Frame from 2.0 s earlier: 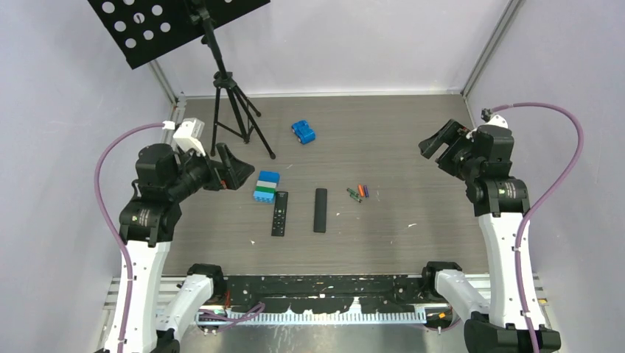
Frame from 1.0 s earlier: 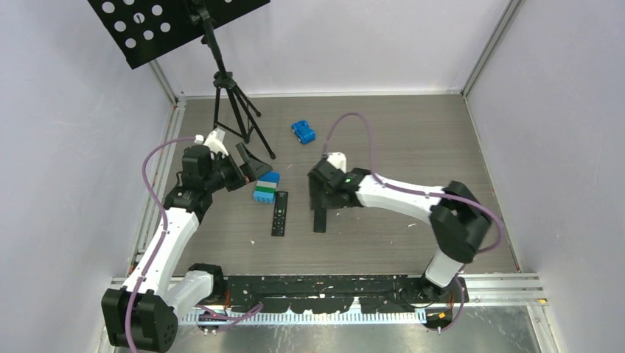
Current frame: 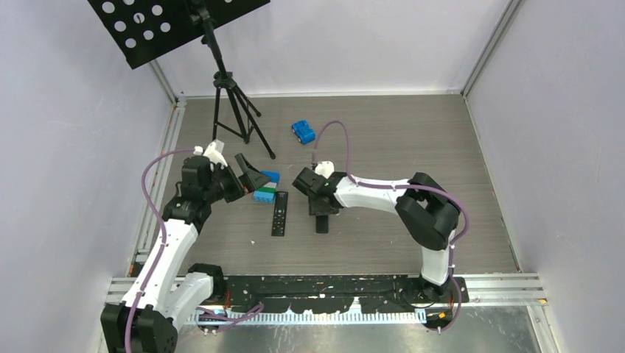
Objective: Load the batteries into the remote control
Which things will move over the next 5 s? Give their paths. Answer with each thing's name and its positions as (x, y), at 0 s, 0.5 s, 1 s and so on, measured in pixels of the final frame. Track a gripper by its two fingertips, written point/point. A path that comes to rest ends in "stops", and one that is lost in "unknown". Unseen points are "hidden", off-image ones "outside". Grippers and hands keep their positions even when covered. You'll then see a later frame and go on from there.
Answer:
black remote control: (321, 211) (316, 187) (310, 183) (308, 177) (312, 154) (311, 150) (311, 148) (313, 150) (318, 147) (325, 145) (327, 150)
black battery cover: (321, 224) (320, 204) (316, 201) (315, 193) (326, 171) (324, 167) (325, 164) (328, 164) (334, 162) (339, 160) (340, 165)
robot's left gripper: (250, 187)/(269, 178) (280, 187)/(292, 176) (305, 172)/(312, 168) (308, 167)/(310, 166) (310, 142)/(311, 141) (307, 138)/(307, 137) (307, 136)/(307, 135) (309, 137)/(309, 135) (309, 134)/(310, 132) (320, 132)/(321, 130) (321, 137)/(322, 136)
robot's right gripper: (317, 211)/(328, 210) (311, 188)/(322, 185) (304, 185)/(314, 179) (303, 188)/(326, 179) (320, 171)/(333, 180) (313, 160)/(316, 166) (316, 155)/(316, 157) (322, 158)/(321, 159) (328, 156)/(329, 163) (334, 157)/(337, 167) (336, 164)/(338, 168)

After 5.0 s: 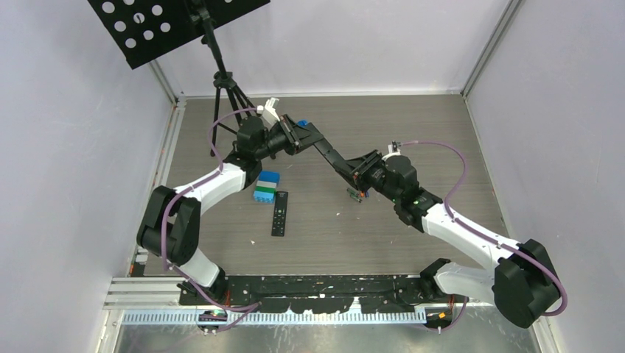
black remote control: (327, 150) (325, 150) (321, 158) (316, 167) (316, 174) (321, 177) (323, 180) (327, 180) (327, 172) (318, 172) (302, 169)
black battery cover: (340, 165) (337, 166) (348, 160) (362, 154) (379, 171) (387, 197) (387, 198) hidden hidden (387, 198) (387, 198)
robot's left gripper: (321, 137)/(322, 136) (321, 138)/(322, 136) (318, 141)/(320, 140) (317, 149)/(318, 149) (315, 163)/(317, 163) (324, 167)/(325, 168) (324, 171)/(325, 172) (332, 173)/(332, 174) (332, 160)/(332, 163) (333, 156)/(333, 156) (296, 153)/(298, 153)
robot's right gripper: (336, 164)/(338, 168) (334, 164)/(338, 171) (336, 166)/(337, 168) (347, 155)/(348, 156) (386, 177)/(387, 179) (389, 197)/(397, 208) (363, 175)/(374, 181) (322, 204)/(327, 198) (318, 193)/(319, 192) (314, 197)/(316, 193) (344, 175)/(349, 175)

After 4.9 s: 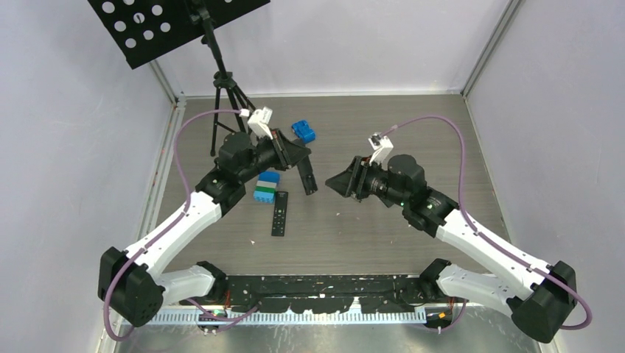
black remote control: (305, 168) (297, 173) (292, 176) (293, 177) (297, 176) (307, 171) (317, 167) stops
orange battery: hidden hidden (361, 191) (361, 191) (357, 188) (345, 180) (334, 172) (331, 174) (328, 177) (325, 180) (323, 181)
robot's left gripper: (307, 149)/(309, 149) (291, 157)/(294, 157) (295, 160)/(297, 160) (295, 160)/(298, 160) (296, 161)/(299, 161) (305, 158)/(307, 158) (318, 148)/(319, 147) stops
robot's right gripper: (328, 181)/(337, 180) (358, 184)/(362, 184) (360, 189)/(363, 189) (360, 189)/(363, 188) (359, 186)/(361, 186) (355, 160)/(356, 160) (333, 169)/(335, 169) (328, 175)/(329, 175) (328, 176)/(329, 176) (324, 182)/(326, 181) (321, 184)/(323, 183)

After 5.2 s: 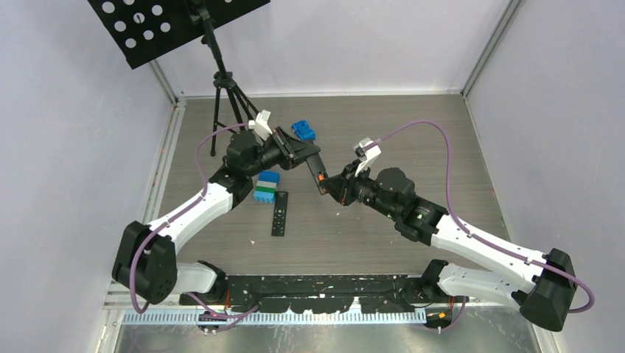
black remote control: (316, 168) (314, 166) (315, 162) (316, 157) (316, 154) (316, 151) (316, 149) stops
orange battery: (322, 180) (320, 179) (321, 175) (323, 170) (324, 167) (324, 164) (324, 162) (323, 159) hidden (323, 164) (323, 163)
robot's left gripper: (317, 148)/(318, 146) (317, 146)/(317, 145) (316, 143)/(317, 141) (317, 139)/(317, 137) (317, 136)/(317, 134) (317, 135)/(317, 133) (317, 129)/(317, 127) stops
robot's right gripper: (321, 183)/(322, 182) (319, 183)/(321, 182) (318, 179)/(322, 177) (315, 174)/(326, 170) (318, 171)/(331, 168) (319, 171)/(335, 167) (329, 167)/(345, 169) (322, 162)/(334, 172) (317, 151)/(325, 163) (315, 149)/(321, 160) (316, 147)/(321, 157)

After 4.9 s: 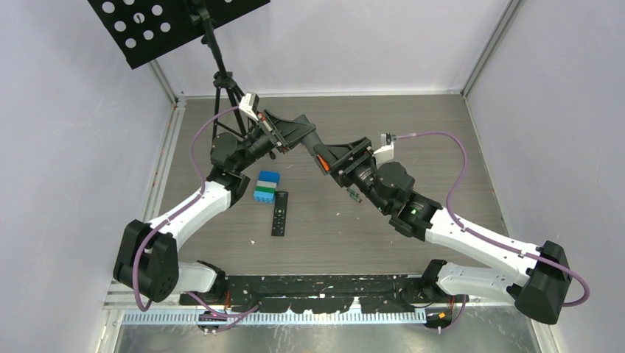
black remote control: (314, 144) (315, 146) (317, 149) (315, 146) (315, 147) (314, 152) (313, 167) (304, 181) (305, 186) stops
orange battery: (322, 163) (323, 165) (324, 168) (323, 164) (322, 162) (321, 169) (318, 183) (307, 200) (306, 204) stops
robot's left gripper: (314, 126)/(314, 124) (314, 127)/(314, 125) (316, 130)/(316, 128) (315, 128)/(314, 126) (315, 129)/(314, 127) (315, 133)/(316, 132) (318, 144)/(318, 144) (310, 163)/(311, 164) (312, 171)/(313, 171) stops
robot's right gripper: (316, 147)/(321, 158) (313, 150)/(316, 155) (315, 155)/(316, 157) (319, 155)/(326, 163) (321, 161)/(323, 163) (321, 160)/(331, 166) (330, 176)/(338, 175) (350, 177)/(365, 180) (368, 187)/(377, 188) (367, 193)/(371, 193) (368, 190)/(369, 190)

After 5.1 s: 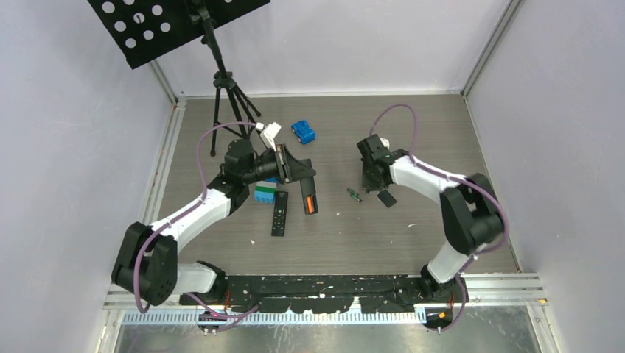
black remote control: (308, 187) (312, 187) (315, 180) (318, 178) (318, 178) (318, 178) (318, 177) (319, 168) stops
orange battery: (310, 205) (314, 203) (319, 197) (323, 194) (323, 194) (322, 193) (323, 191) (325, 180) (326, 176) stops
purple battery: (366, 187) (340, 169) hidden hidden hidden (326, 192) hidden (329, 177) stops
robot's left gripper: (313, 171)/(315, 171) (317, 171)/(319, 170) (320, 164)/(321, 163) (321, 163)/(322, 162) (320, 162)/(321, 161) (320, 162)/(321, 161) (321, 162)/(322, 160) (319, 152)/(319, 150) (320, 145)/(320, 143) stops
robot's right gripper: (368, 188)/(369, 188) (338, 173)/(339, 173) (328, 189)/(329, 189) (329, 193)/(330, 193) (329, 195)/(331, 194) (326, 197)/(331, 195) (321, 194)/(339, 189) (332, 179)/(351, 189) (329, 175)/(342, 189) (326, 169)/(332, 179) (325, 166)/(331, 179)

